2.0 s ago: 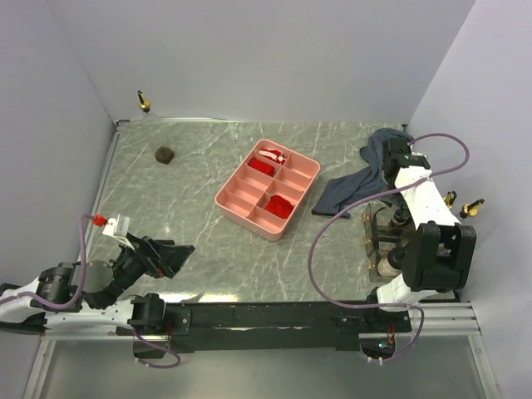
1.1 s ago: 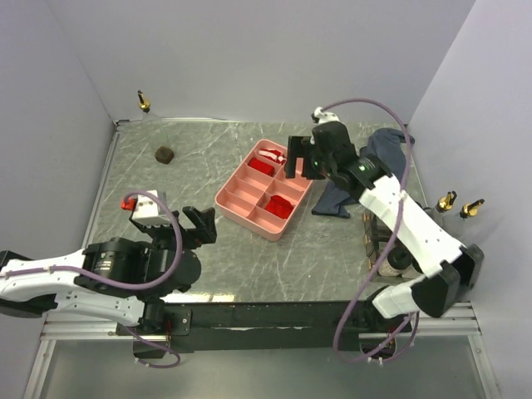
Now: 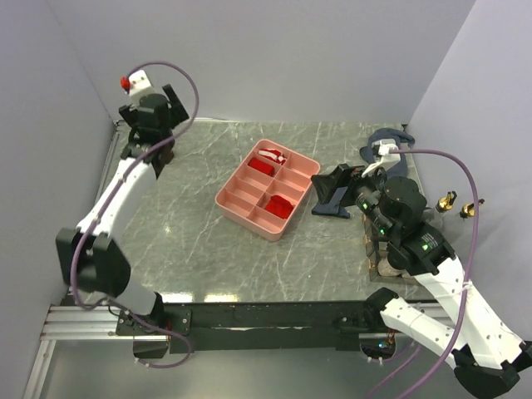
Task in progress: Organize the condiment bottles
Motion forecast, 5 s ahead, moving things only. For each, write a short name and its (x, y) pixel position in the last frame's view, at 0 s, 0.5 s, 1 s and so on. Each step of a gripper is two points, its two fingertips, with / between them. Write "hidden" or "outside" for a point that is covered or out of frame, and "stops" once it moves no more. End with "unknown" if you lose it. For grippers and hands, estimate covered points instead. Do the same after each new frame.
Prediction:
glass bottle with gold pourer and dark contents: (155, 131) (155, 131) (156, 134) (173, 155) (231, 197) (261, 233) (267, 243) (268, 244) (268, 244) (267, 247) (287, 236)
robot's left gripper: (146, 119)/(175, 106) (137, 113)/(161, 102) (146, 107)/(156, 104) (145, 115)/(157, 112) (236, 187)/(246, 192) (263, 212)/(272, 219) (270, 216)/(281, 227) (261, 203)/(284, 225) (228, 198)/(254, 215) (175, 207)/(203, 218) (174, 209)/(203, 219)
robot's right gripper: (313, 176)/(341, 172) (305, 177)/(332, 173) (304, 176)/(331, 173) (303, 187)/(329, 182) (320, 196)/(347, 192) (319, 202)/(346, 197) (314, 208)/(340, 201) (299, 218)/(318, 205) (269, 233)/(282, 214) (254, 229)/(262, 219) (271, 219)/(280, 213)

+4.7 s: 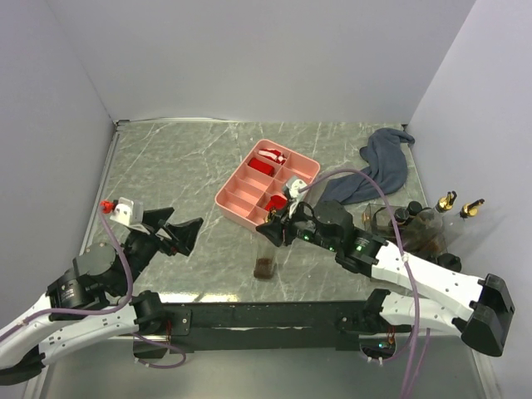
glass bottle with gold pourer and dark contents: (266, 249) (301, 227) hidden hidden hidden hidden hidden hidden hidden hidden (397, 225)
robot's left gripper: (173, 208)/(201, 218) (174, 209)/(203, 219) (175, 210)/(203, 219) (187, 211)/(216, 224) (190, 214)/(217, 228) (189, 214)/(216, 229) (190, 214)/(216, 229) (190, 214)/(217, 229) (191, 214)/(217, 229) (191, 214)/(217, 229) (197, 210)/(224, 224)
robot's right gripper: (257, 226)/(264, 219) (290, 207)/(301, 204) (355, 170)/(368, 174) (397, 181)/(410, 188) (400, 183)/(412, 189) (408, 188)/(420, 195) (407, 191)/(419, 198) (403, 196)/(415, 202) (402, 193)/(419, 204) (397, 181)/(426, 200) (375, 145)/(406, 158)

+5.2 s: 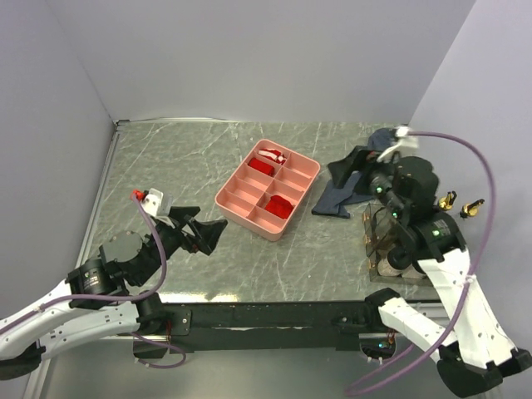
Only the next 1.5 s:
robot's right gripper: (329, 164)/(356, 167) (298, 207)/(320, 200) stops

